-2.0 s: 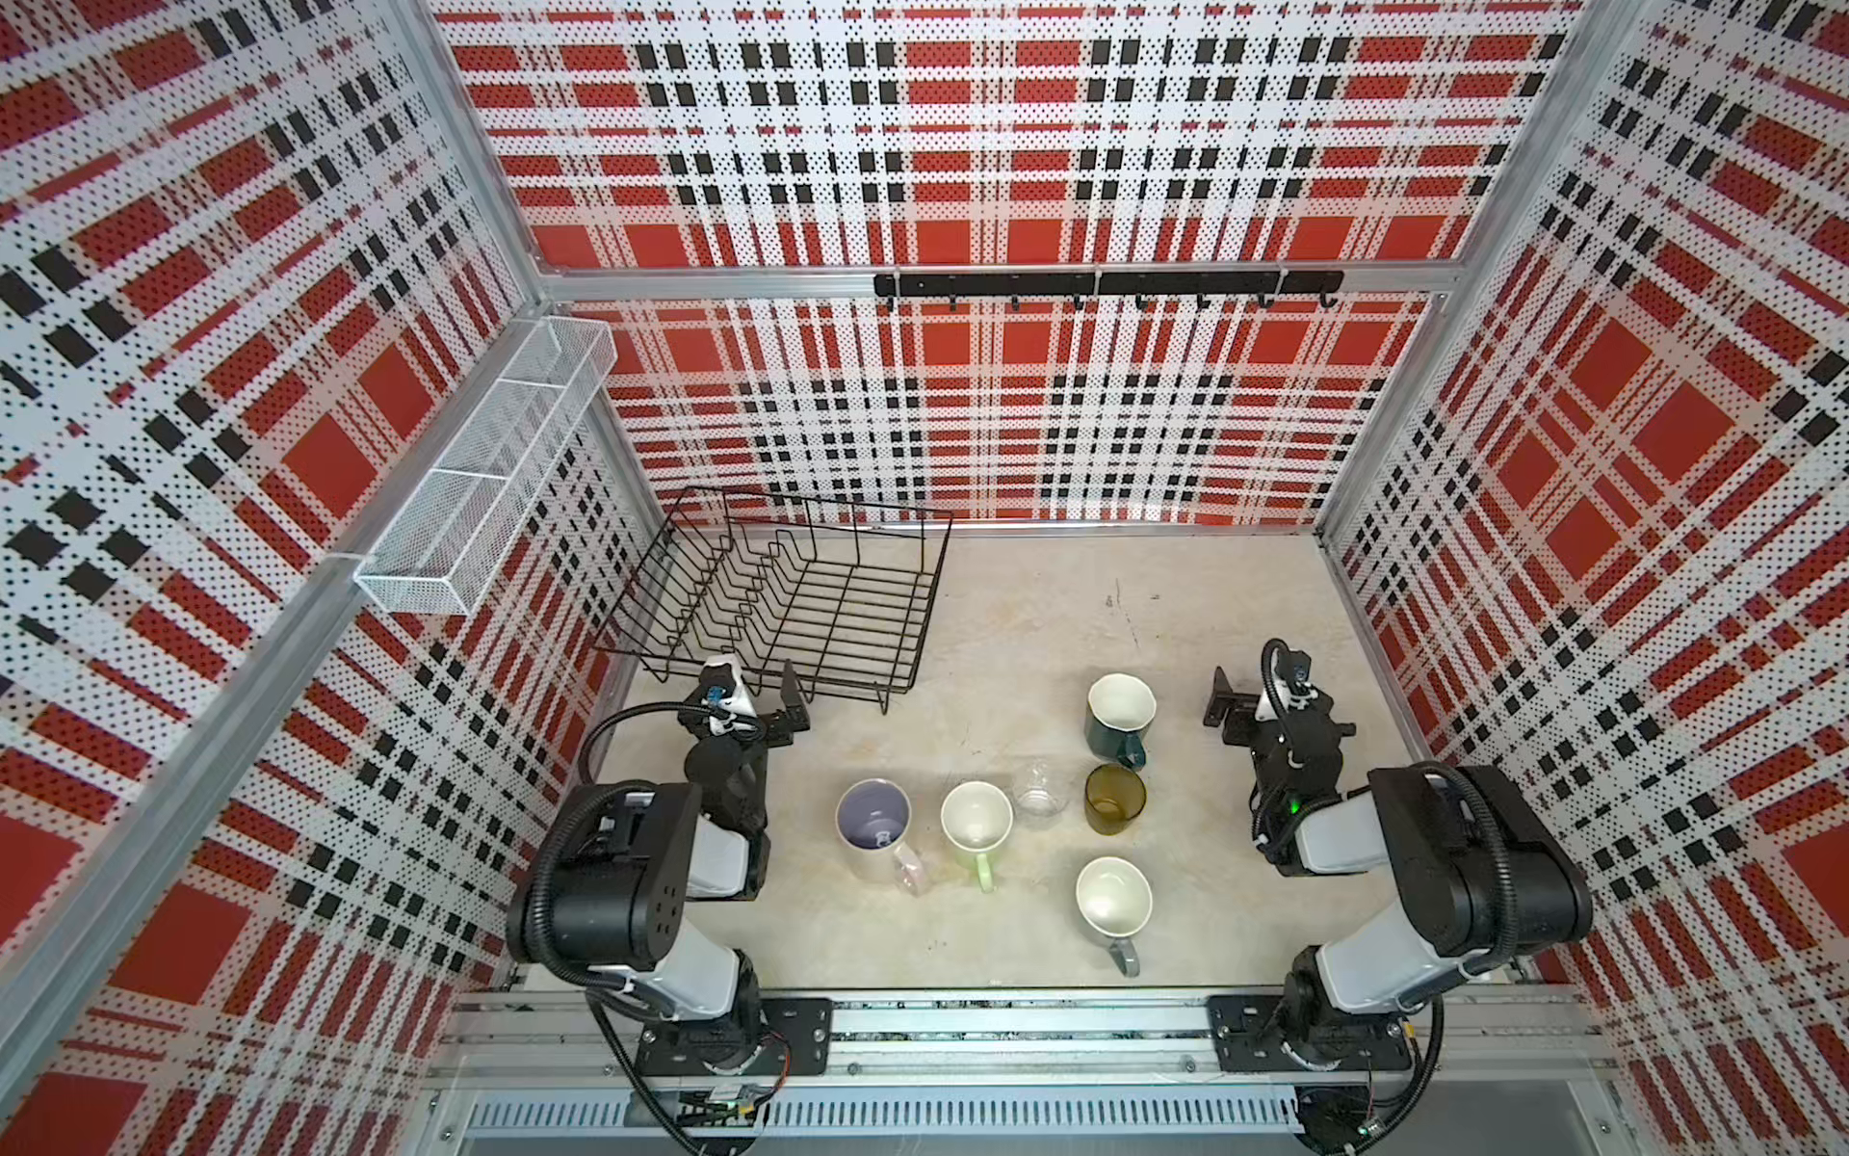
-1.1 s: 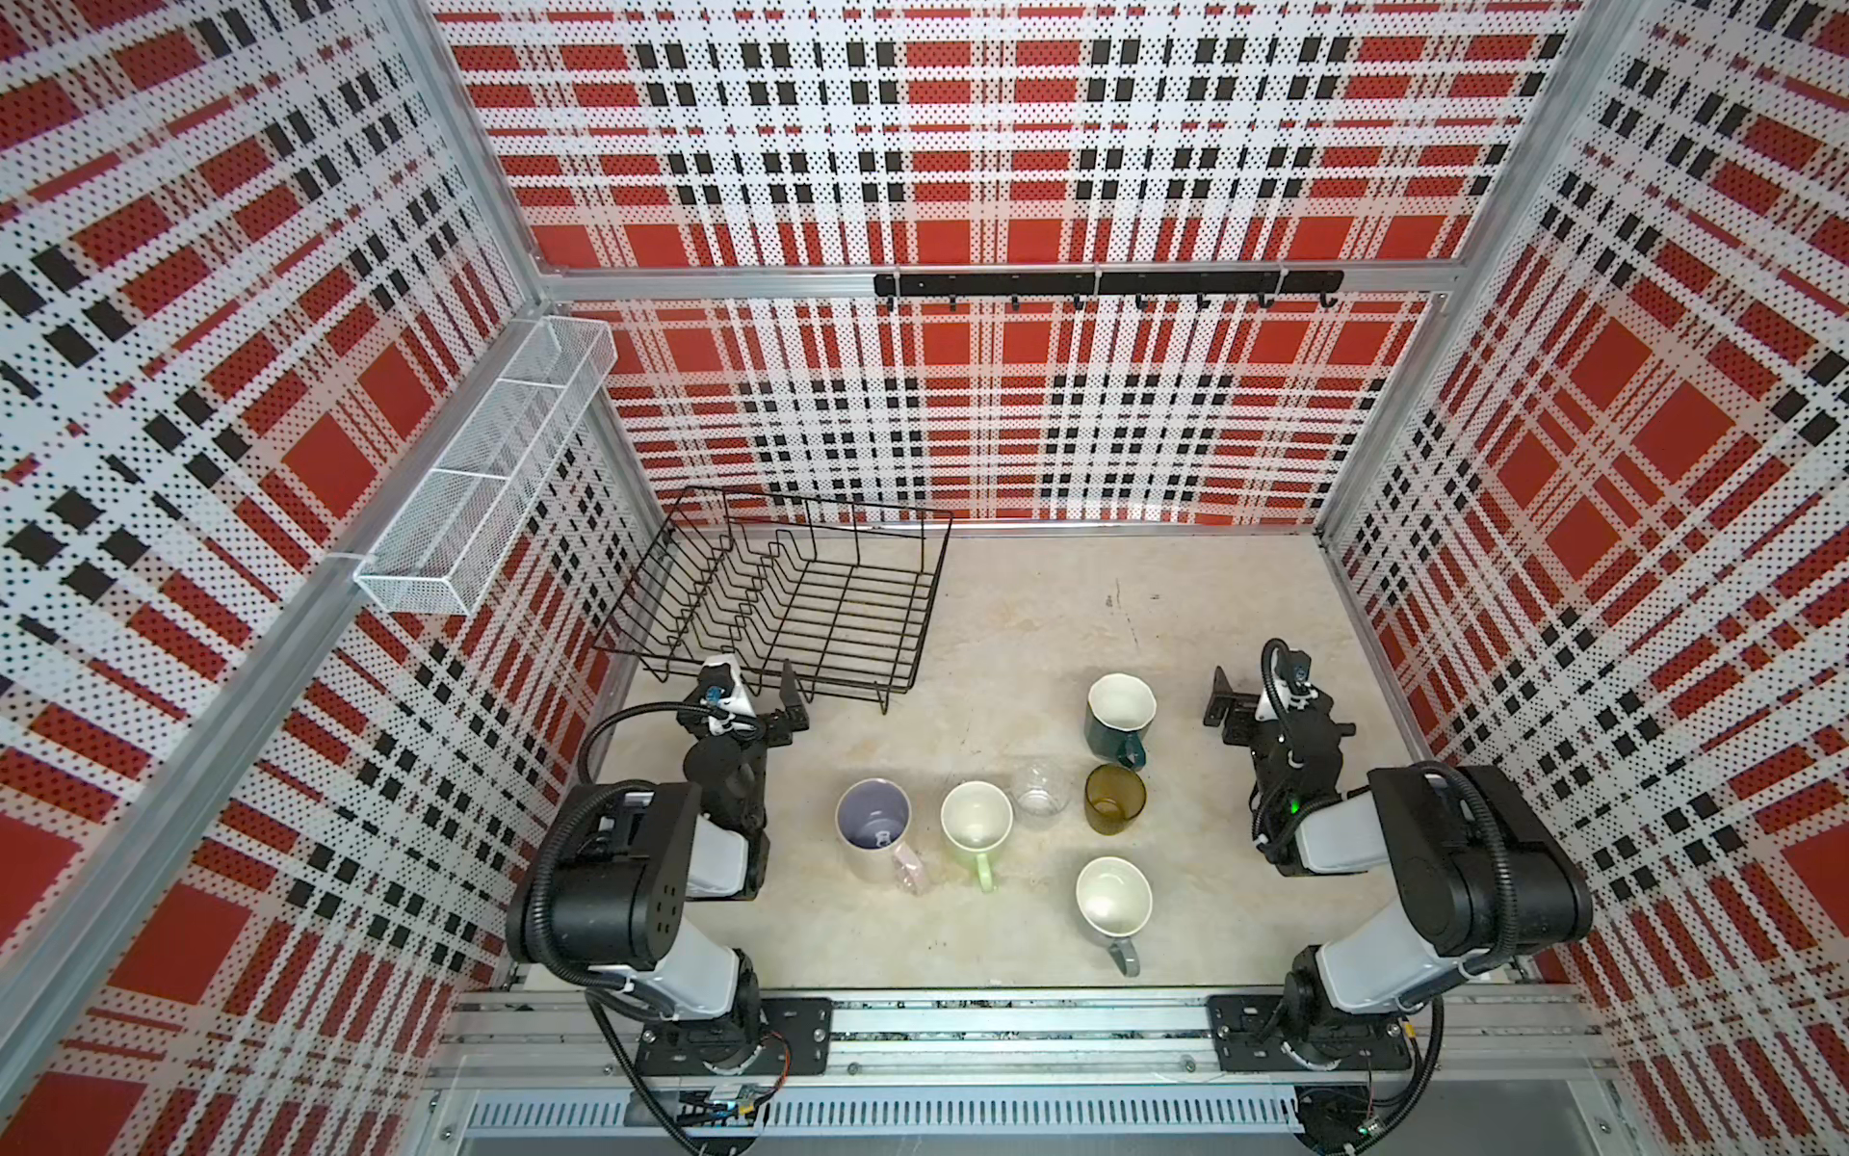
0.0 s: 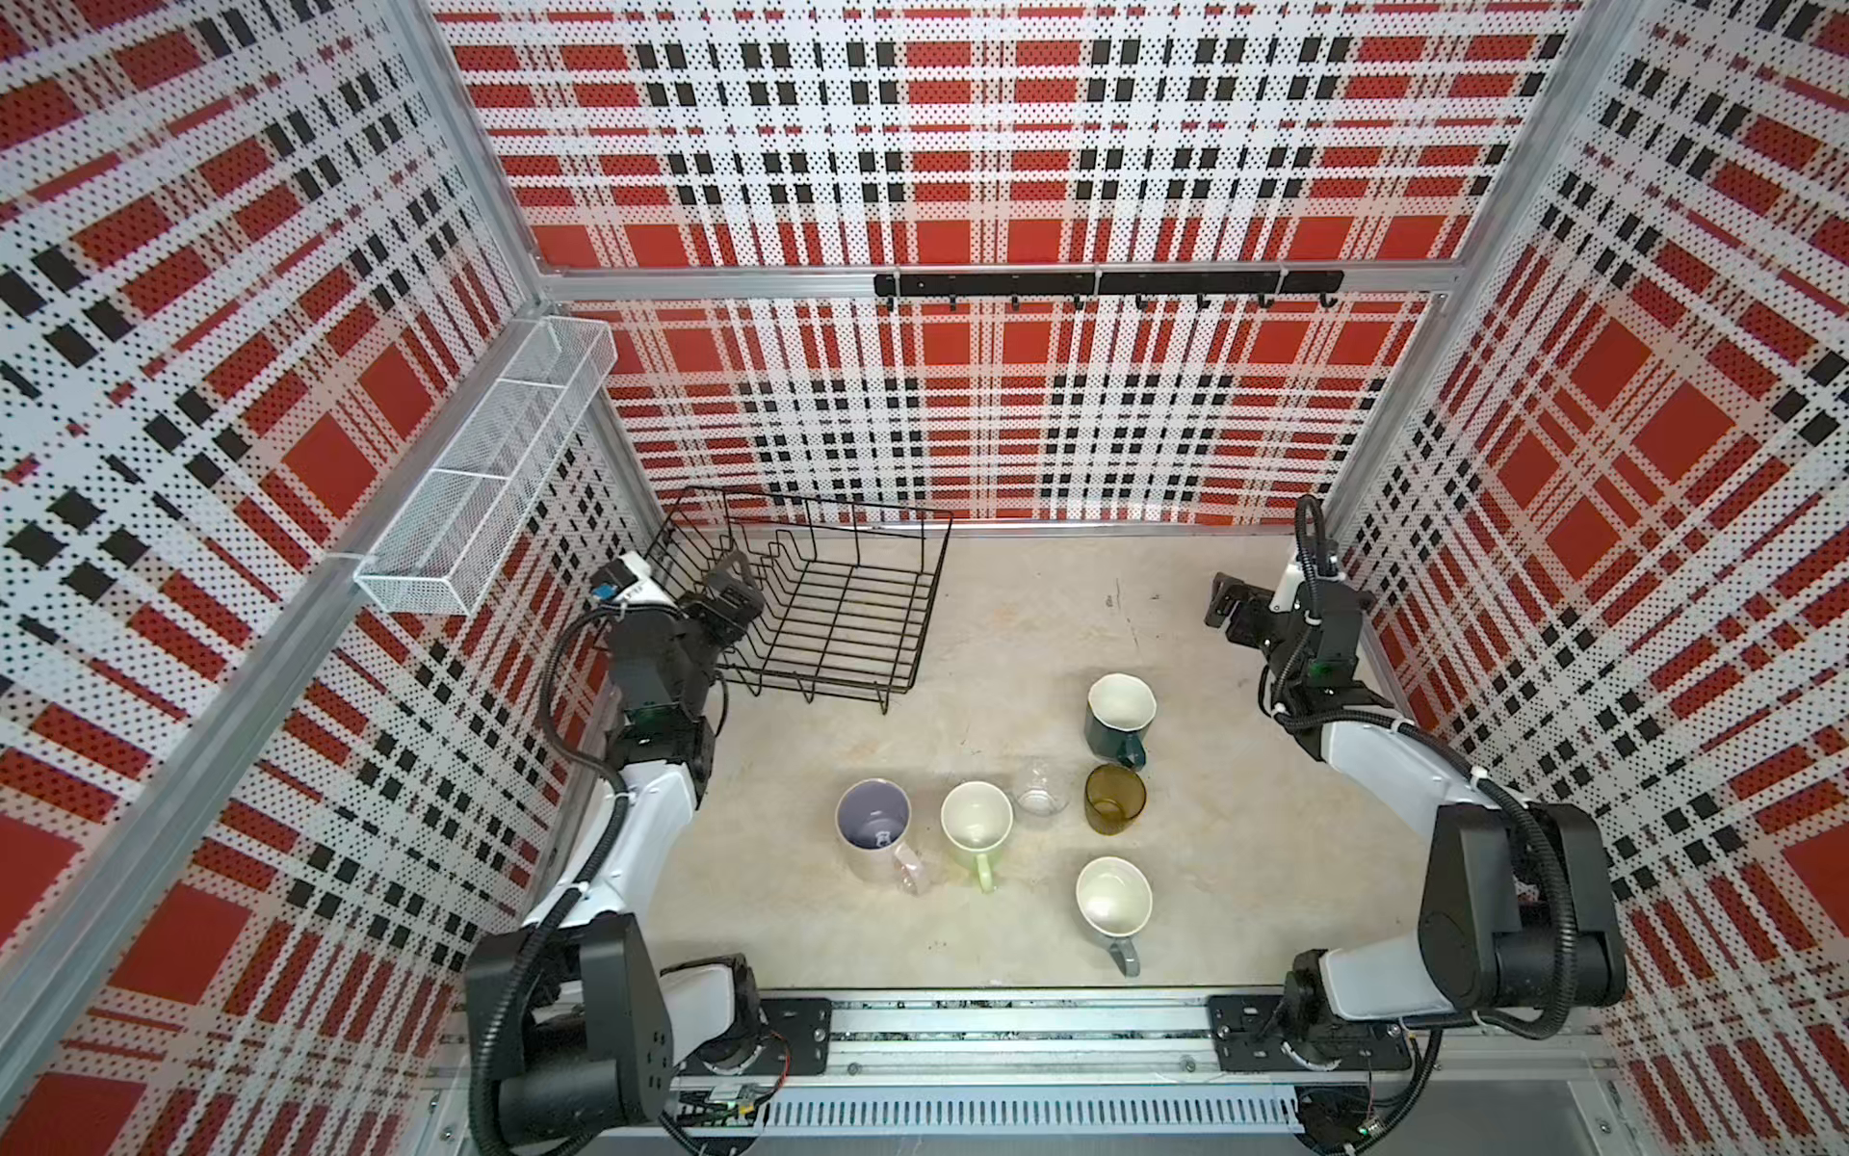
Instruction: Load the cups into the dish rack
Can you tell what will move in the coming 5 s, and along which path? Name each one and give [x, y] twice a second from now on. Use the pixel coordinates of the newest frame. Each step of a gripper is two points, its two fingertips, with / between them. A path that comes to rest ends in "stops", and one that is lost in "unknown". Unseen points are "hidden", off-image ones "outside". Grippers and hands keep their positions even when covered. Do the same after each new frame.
black wire dish rack: [783, 592] [783, 592] [783, 592] [829, 594] [888, 603] [897, 607] [910, 610] [945, 613] [1011, 601] stops
robot's left gripper: [696, 593]/[744, 555] [848, 586]/[904, 568] [921, 622]/[975, 613] [989, 608]/[1037, 604] [1033, 596]/[1083, 594] [780, 578]/[839, 557] [726, 628]/[789, 603] [746, 648]/[806, 624] [765, 646]/[824, 625] [759, 636]/[820, 614] [734, 623]/[801, 599]
robot's right gripper: [1220, 577]/[1288, 595] [1149, 609]/[1196, 610] [1152, 629]/[1200, 633] [1153, 634]/[1201, 643] [1129, 618]/[1173, 628] [1028, 614]/[1065, 615] [1051, 608]/[1059, 608] [1099, 608]/[1105, 609] [1164, 613]/[1170, 615] [1175, 605]/[1181, 606] [1171, 603]/[1202, 609]

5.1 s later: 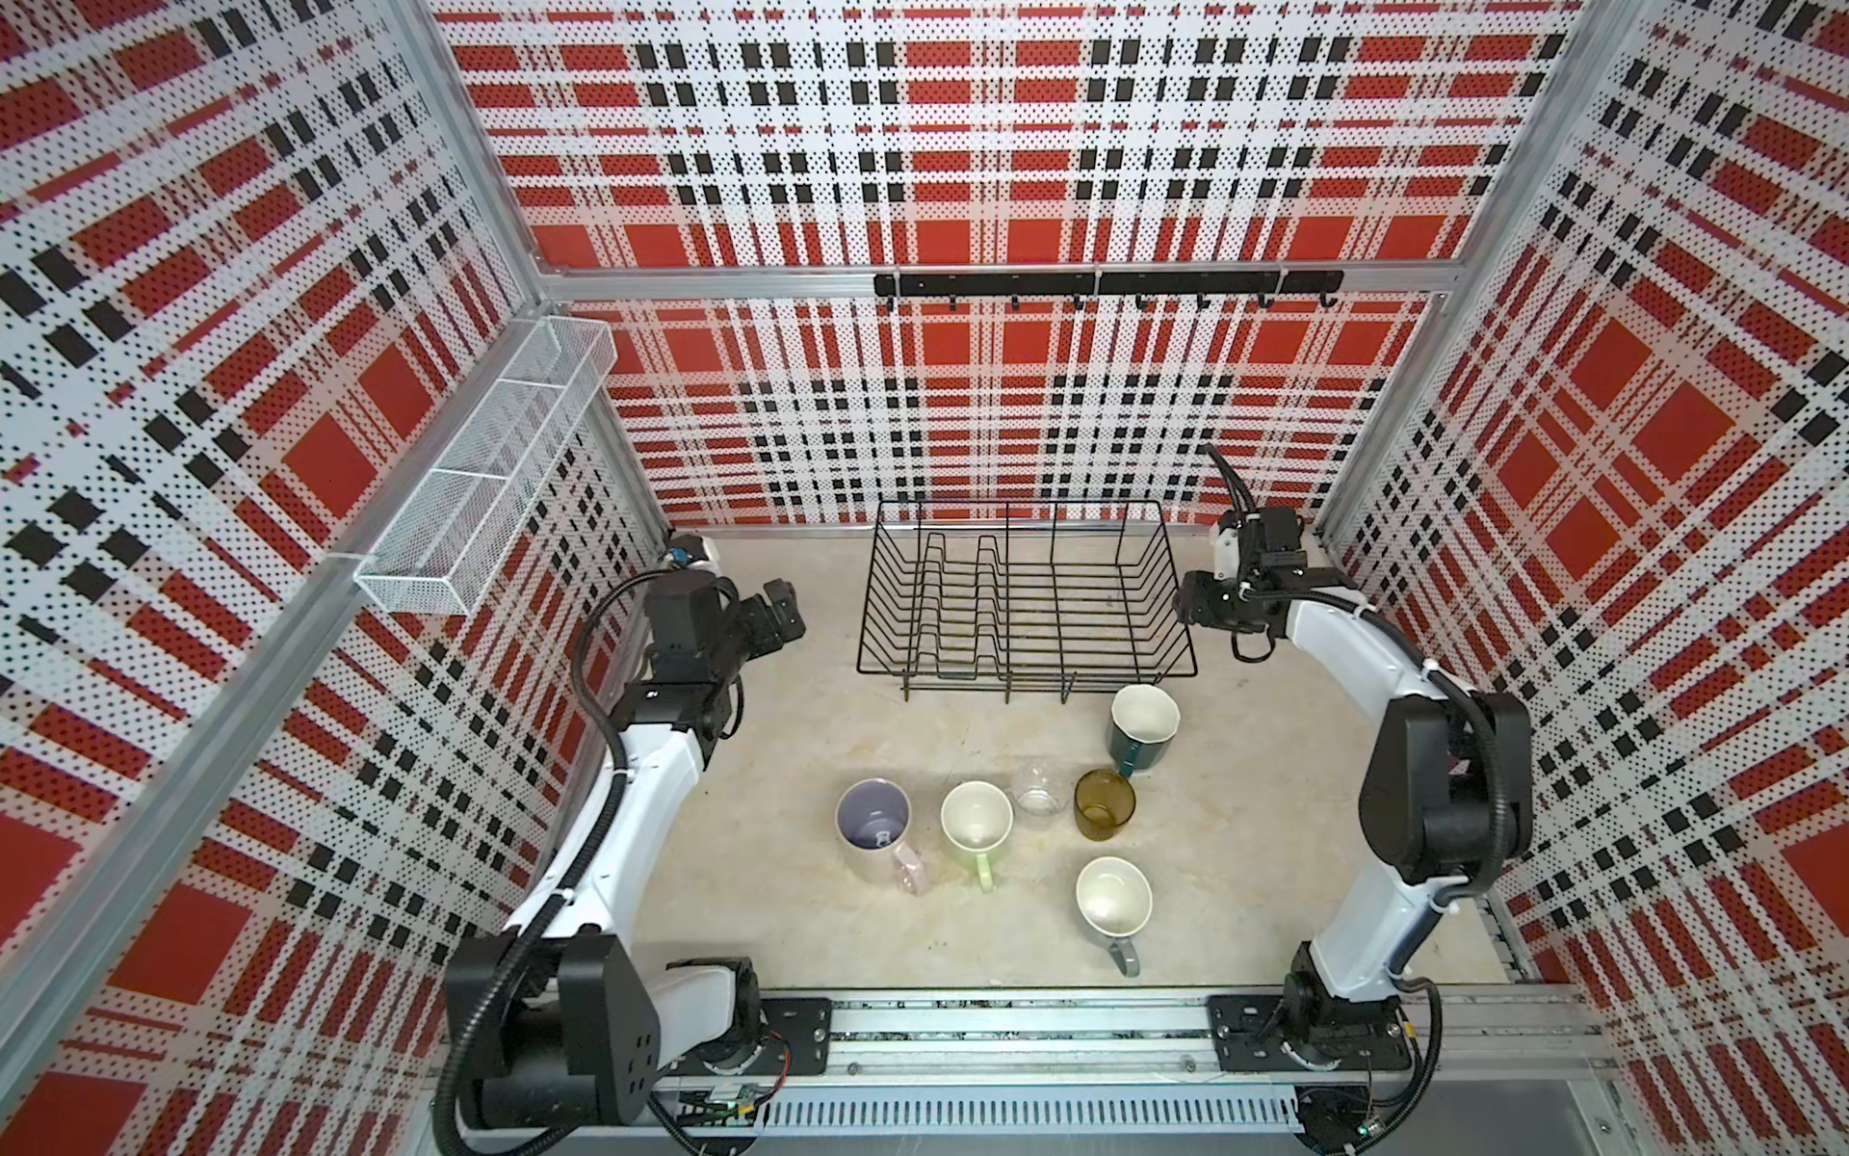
dark teal mug: [1141, 725] [1141, 725] [1141, 725] [1141, 725] [1144, 725] [1150, 722] [1168, 734] stops
robot's left gripper: [723, 614]/[792, 590] [671, 583]/[750, 566] [781, 594]/[862, 596] [777, 607]/[858, 609] [788, 602]/[868, 604] [796, 605]/[876, 606] [811, 587]/[892, 590] [819, 588]/[900, 591] [810, 590]/[892, 593] stops
robot's right gripper: [1176, 601]/[1210, 607] [1169, 664]/[1208, 670] [1120, 754]/[1158, 762] [1121, 756]/[1153, 763] [1141, 756]/[1165, 759] [1151, 752]/[1164, 753] [1167, 757]/[1180, 758] [1185, 775]/[1198, 776] stops

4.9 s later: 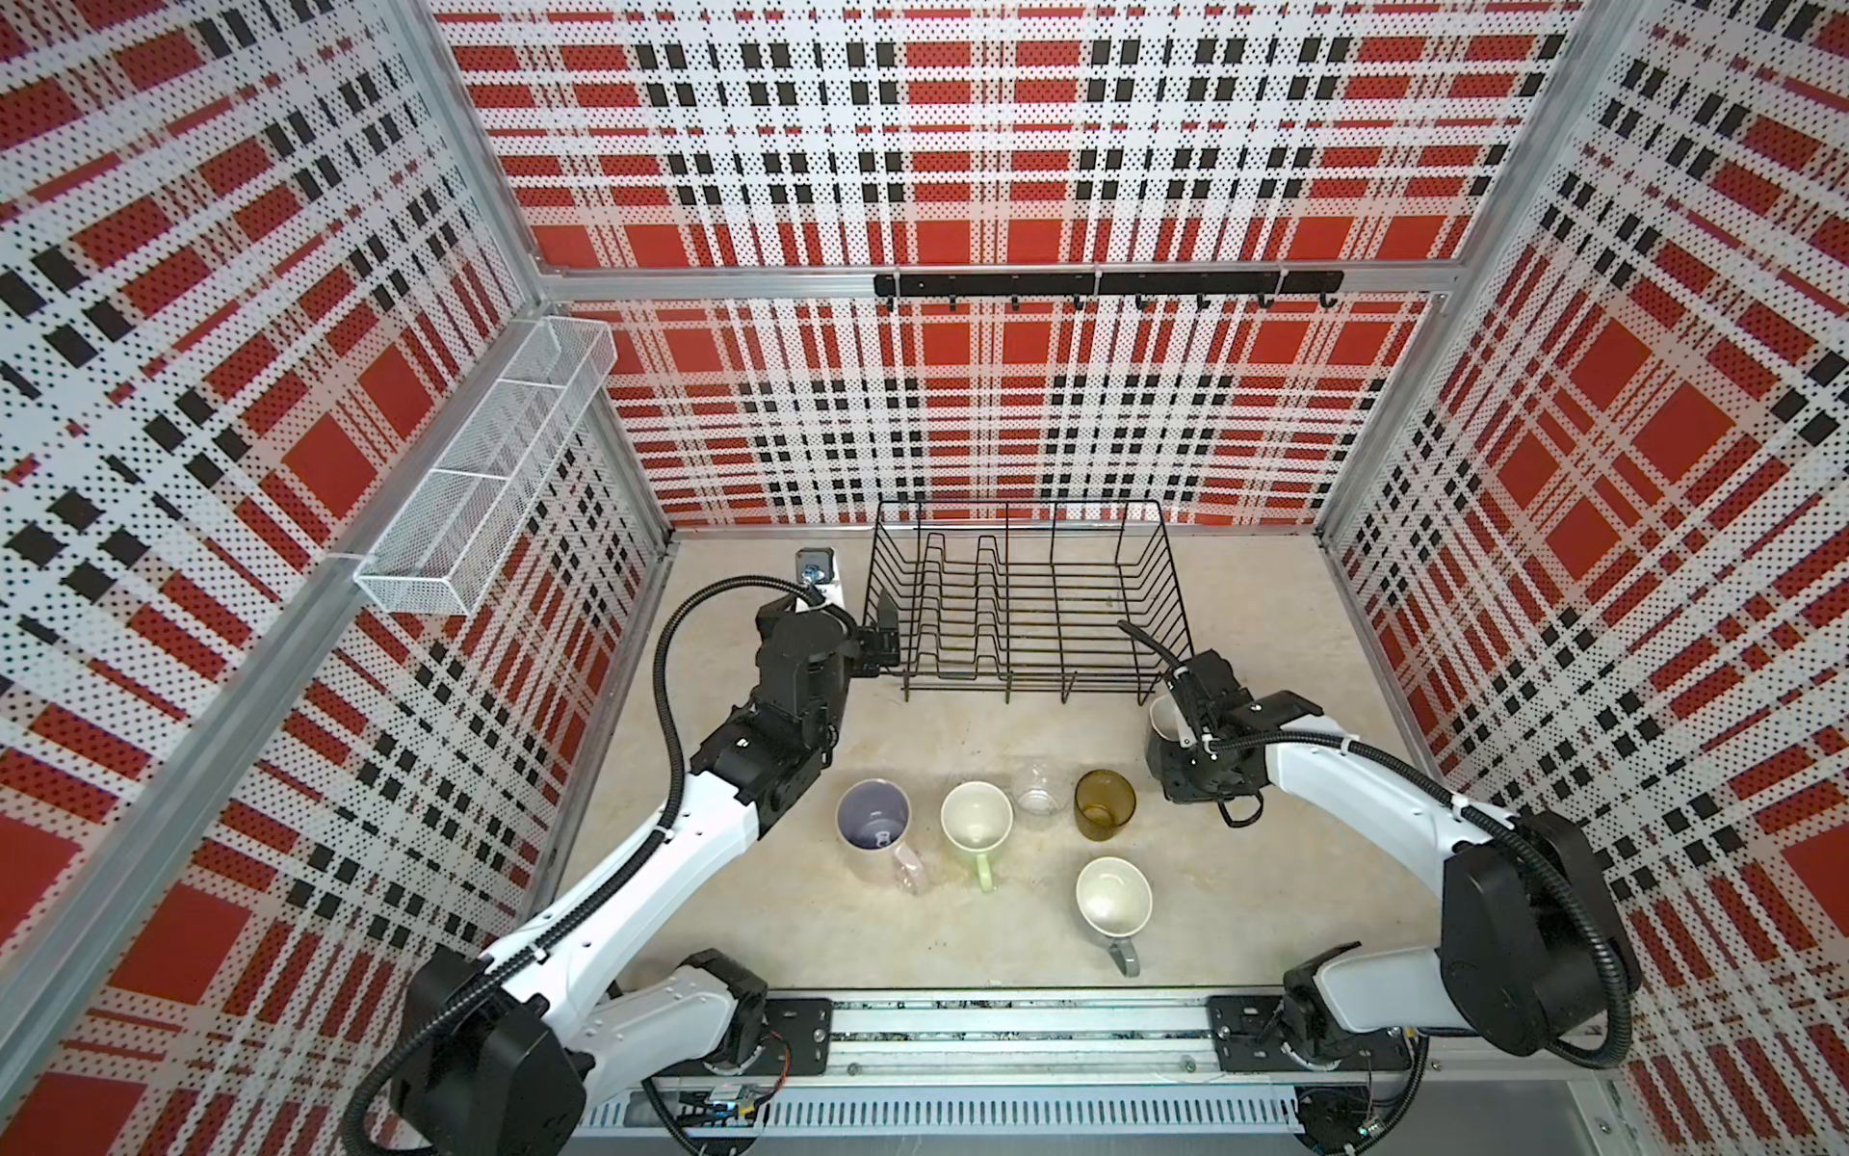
dark teal mug: [1176, 734] [1173, 740] [1182, 743] [1166, 721] [1135, 708] [1096, 713] [1078, 711] [1078, 714] [1067, 711] [1017, 684] [1016, 645]
robot's left gripper: [802, 594]/[885, 595] [805, 595]/[888, 597] [816, 598]/[897, 602] [904, 594]/[977, 627] [1042, 665]/[1079, 746] [1077, 693]/[1085, 760] [1071, 706]/[1075, 763] [1073, 716]/[1077, 755] [1074, 740]/[1075, 748] [1018, 718]/[1021, 725] [1024, 678]/[1028, 685]
robot's right gripper: [1174, 785]/[1190, 785] [1180, 766]/[1193, 765] [1189, 767]/[1202, 766] [1179, 746]/[1192, 744] [1158, 739]/[1168, 732] [1124, 750]/[1131, 739] [1110, 745]/[1115, 731] [1113, 743]/[1118, 729] [1114, 729]/[1120, 715] [1098, 717]/[1119, 675] [1118, 623]/[1157, 616]

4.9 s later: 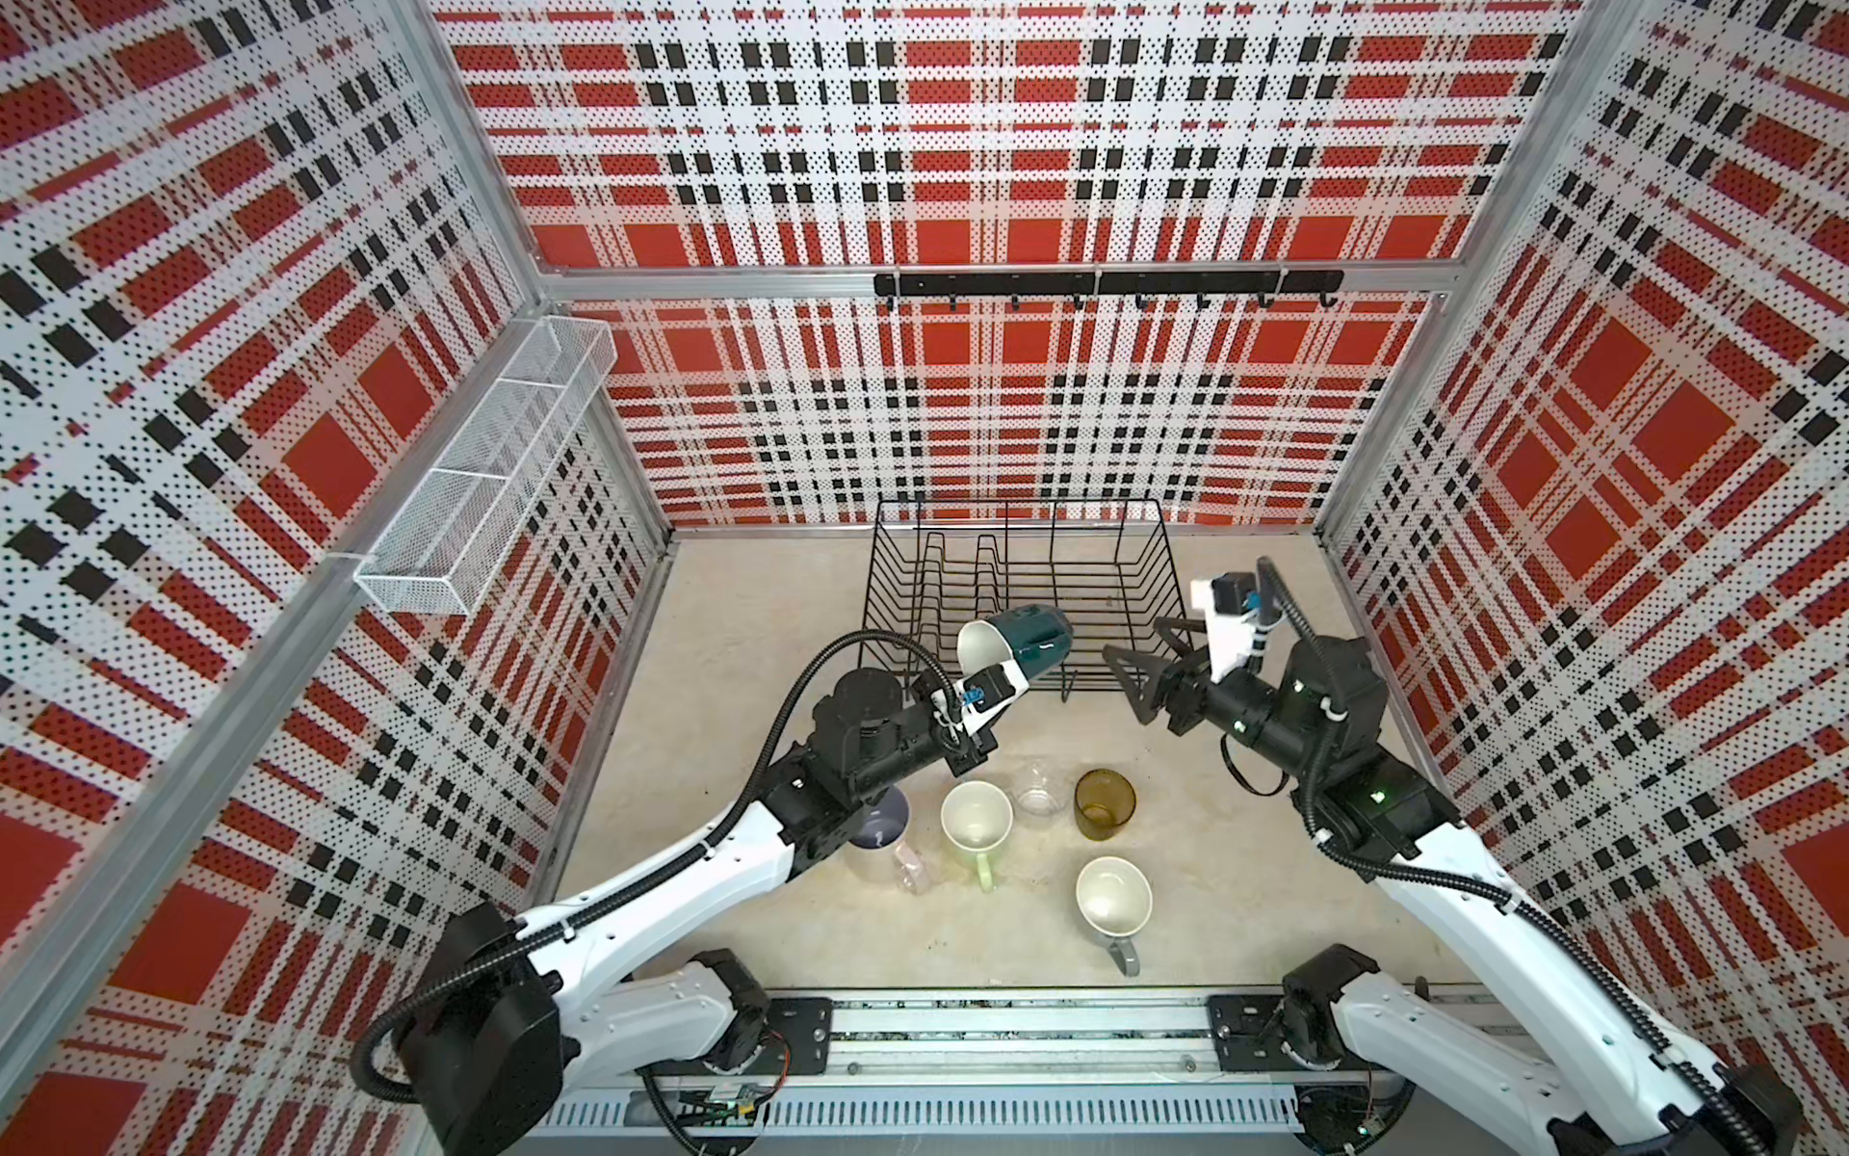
dark teal mug: [1014, 644] [1026, 649] [1029, 657] [1031, 653] [1051, 619] [1079, 575] [1096, 555] [1101, 556] [1107, 543] stops
robot's left gripper: [1022, 682]/[1026, 689] [1033, 688]/[1036, 695] [1034, 695]/[1035, 702] [1035, 693]/[1036, 700] [1035, 663]/[1048, 703] [1026, 656]/[1049, 709] [922, 589]/[982, 634] [754, 598]/[837, 588] [711, 613]/[792, 589] [689, 618]/[769, 588] [676, 625]/[755, 591]
robot's right gripper: [1107, 650]/[1156, 625] [1072, 664]/[1085, 691] [1065, 679]/[1072, 707] [1061, 676]/[1063, 691] [1066, 663]/[1067, 674] [1086, 607]/[1091, 615] [1101, 584]/[1111, 585] [1106, 581]/[1117, 579] [1111, 560]/[1122, 558] [1114, 567]/[1125, 567] [1114, 576]/[1127, 576]

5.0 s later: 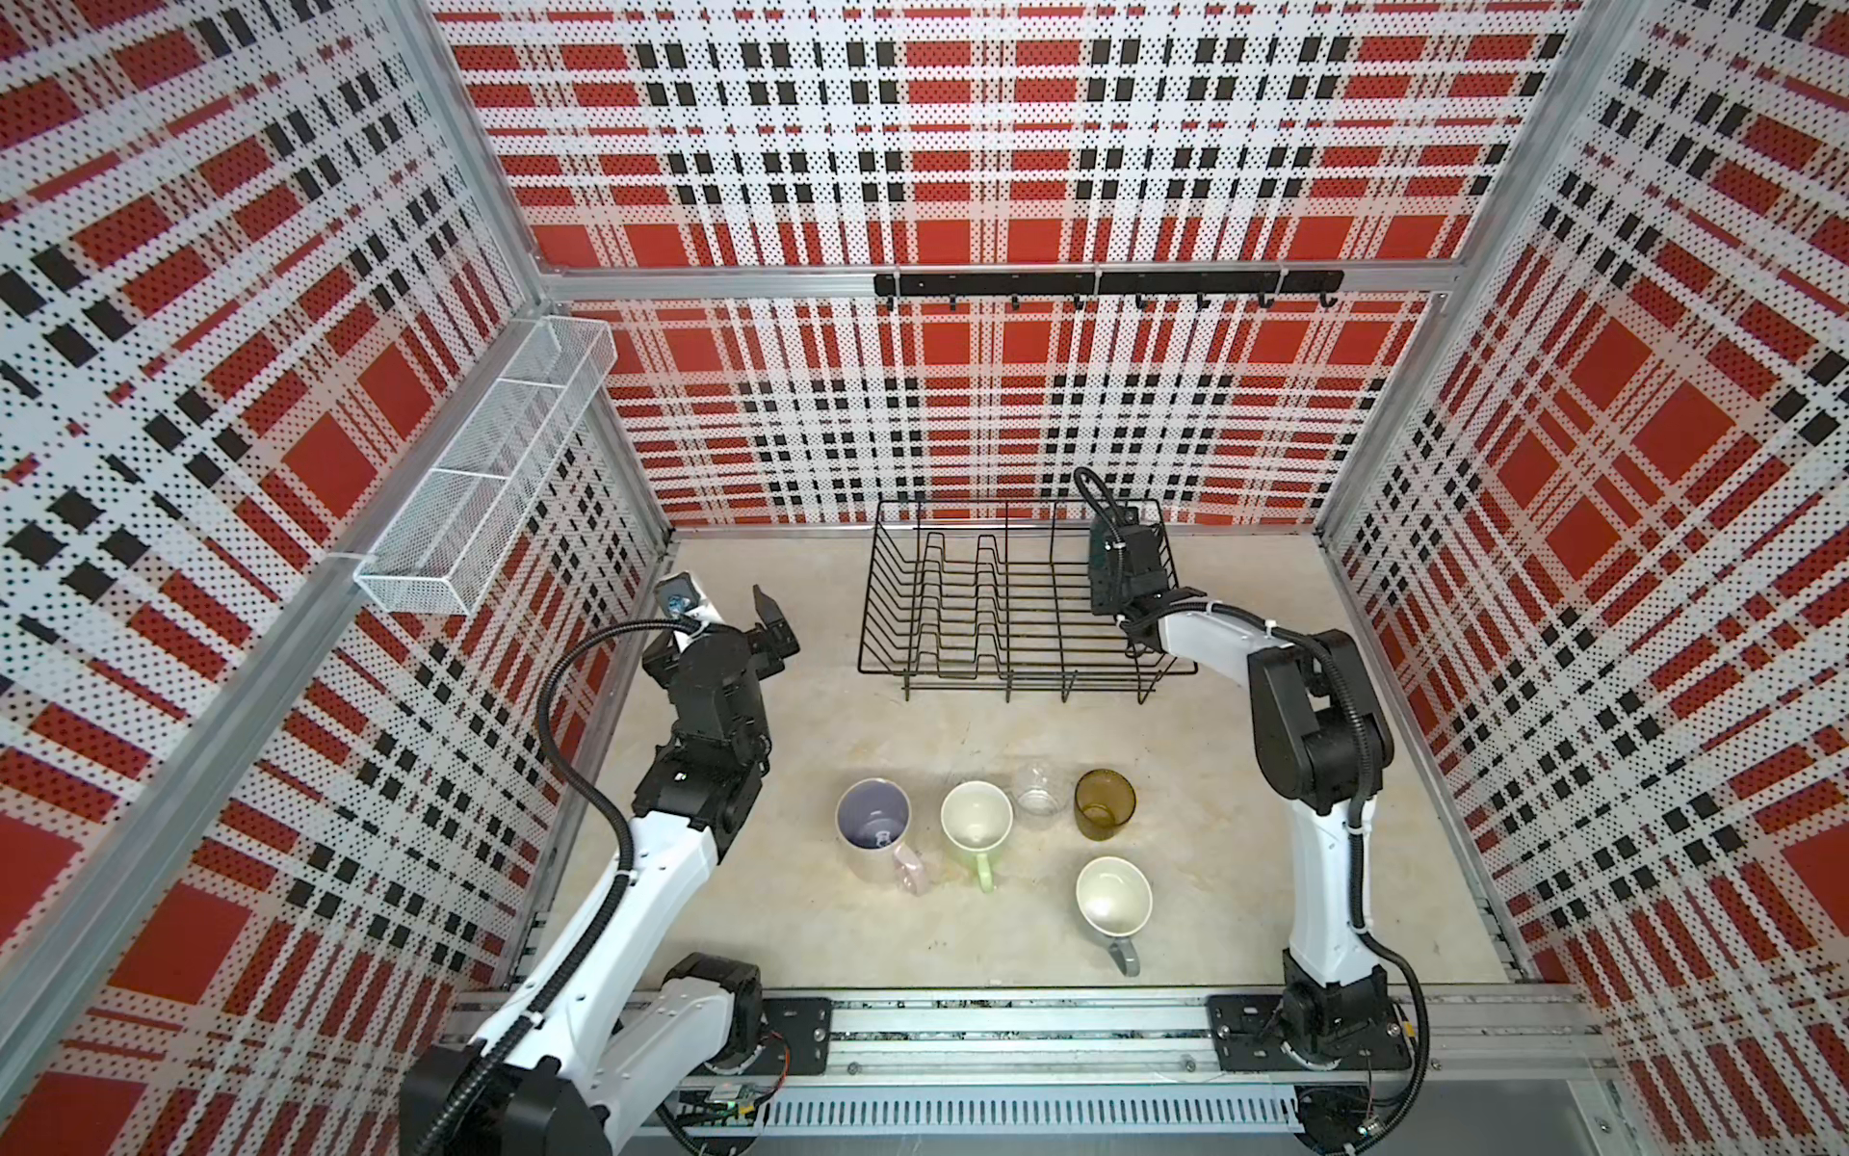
robot's left gripper: [676, 625]/[755, 591] [673, 639]/[750, 602] [670, 648]/[746, 611] [666, 650]/[742, 613] [666, 651]/[741, 614] [683, 668]/[755, 632] [737, 674]/[805, 651] [738, 678]/[809, 657] [696, 700]/[764, 662] [680, 707]/[744, 662] [662, 701]/[726, 653]
robot's right gripper: [1114, 576]/[1127, 576] [1111, 584]/[1131, 583] [1112, 579]/[1124, 578] [1126, 575]/[1137, 572] [1129, 577]/[1145, 571] [1134, 567]/[1160, 558] [1121, 590]/[1152, 583] [1040, 671]/[1069, 654] [916, 804]/[937, 768] [893, 880]/[911, 836] [899, 874]/[915, 844]

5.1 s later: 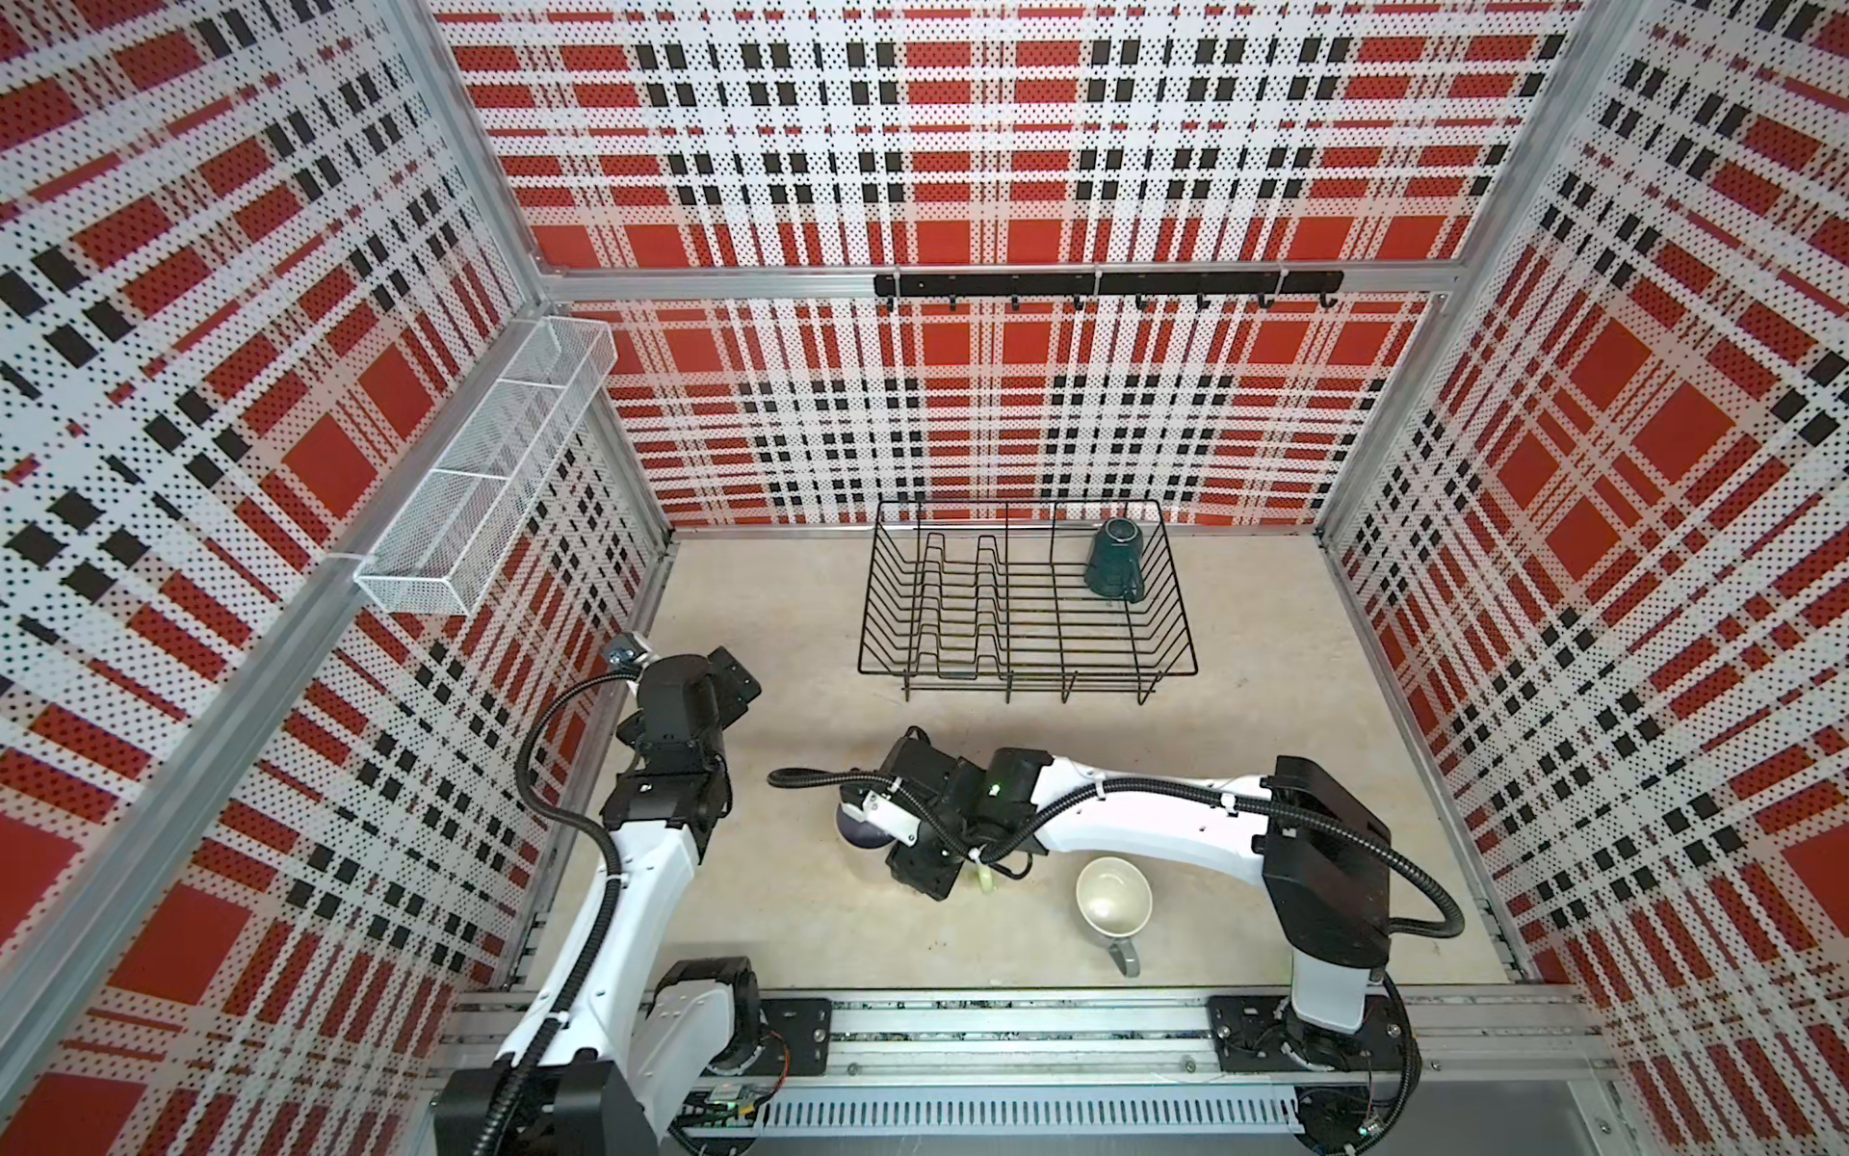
robot's right gripper: [898, 874]/[914, 845] [894, 850]/[903, 835] [899, 841]/[908, 826] [898, 848]/[906, 832] [892, 857]/[902, 833] [891, 860]/[903, 831] [886, 865]/[902, 831] [881, 859]/[901, 828] [897, 876]/[928, 840] [921, 858]/[954, 823] [901, 865]/[931, 829]

